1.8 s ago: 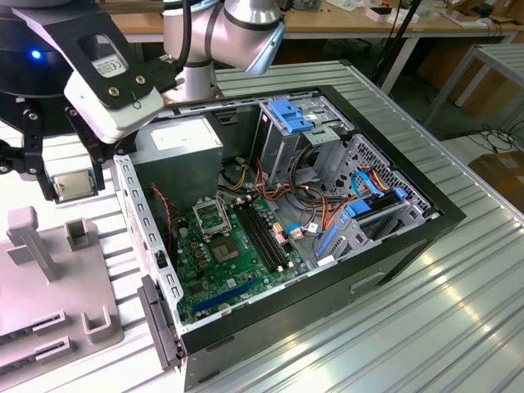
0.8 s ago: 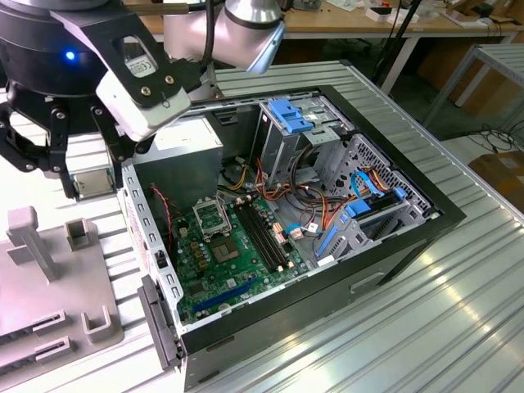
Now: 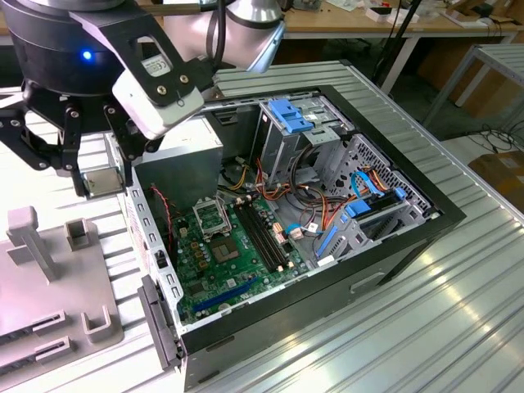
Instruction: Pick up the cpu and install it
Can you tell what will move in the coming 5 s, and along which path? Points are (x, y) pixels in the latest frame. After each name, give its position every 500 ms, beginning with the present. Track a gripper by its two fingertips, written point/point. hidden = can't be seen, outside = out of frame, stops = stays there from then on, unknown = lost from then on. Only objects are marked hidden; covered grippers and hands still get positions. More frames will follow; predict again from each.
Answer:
square silver CPU chip: (103, 183) (105, 182) (108, 181) (114, 180) (125, 178) (133, 176) (139, 175) (144, 174) (149, 174) (154, 174) (175, 176)
gripper: (125, 180)/(84, 188) (126, 180)/(86, 187) (126, 180)/(86, 187) (133, 178)/(94, 186) (145, 176)/(107, 183) (153, 174)/(116, 181) (158, 173)/(121, 180) (158, 173)/(122, 180) (162, 173)/(125, 180) (171, 172)/(136, 179) (192, 176)/(160, 183)

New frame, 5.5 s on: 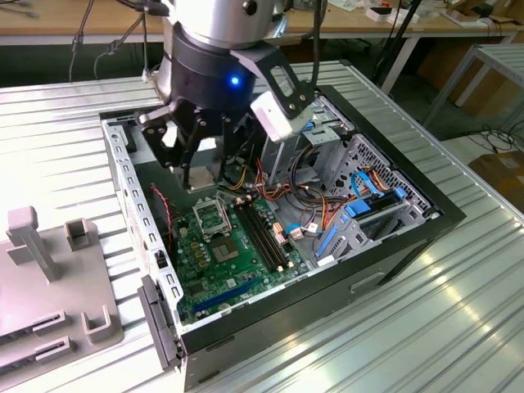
square silver CPU chip: (201, 179) (220, 178) (226, 178) (230, 179) (230, 187) (230, 196) (230, 204) (230, 211) (229, 215) (229, 219) (228, 222)
gripper: (213, 177)/(183, 183) (234, 177)/(207, 183) (238, 176)/(211, 182) (241, 178)/(215, 185) (240, 191)/(215, 198) (240, 197)/(216, 204) (240, 203)/(216, 210) (240, 208)/(216, 215) (240, 213)/(216, 220) (239, 218)/(216, 224) (238, 221)/(215, 228)

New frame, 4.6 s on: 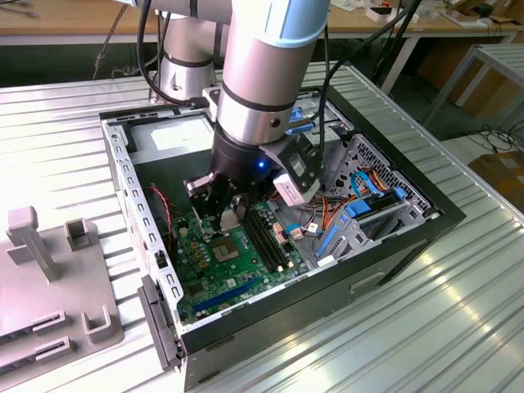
square silver CPU chip: (228, 220) (228, 223) (228, 225) (228, 225) (228, 225) (228, 226) (227, 228) (227, 233) (228, 235) stops
gripper: (239, 218)/(216, 225) (238, 221)/(215, 228) (238, 222)/(215, 229) (238, 222)/(215, 229) (238, 223)/(215, 229) (238, 223)/(215, 230) (237, 225)/(215, 232) (238, 230)/(215, 237) (238, 232)/(216, 239) stops

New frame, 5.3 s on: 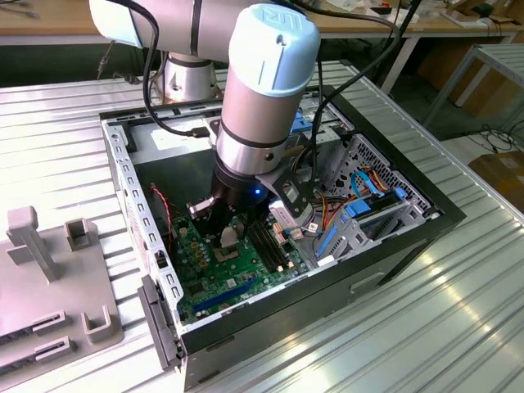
gripper: (238, 235)/(216, 242) (237, 236)/(216, 243) (236, 240)/(215, 247) (236, 241)/(215, 248) stops

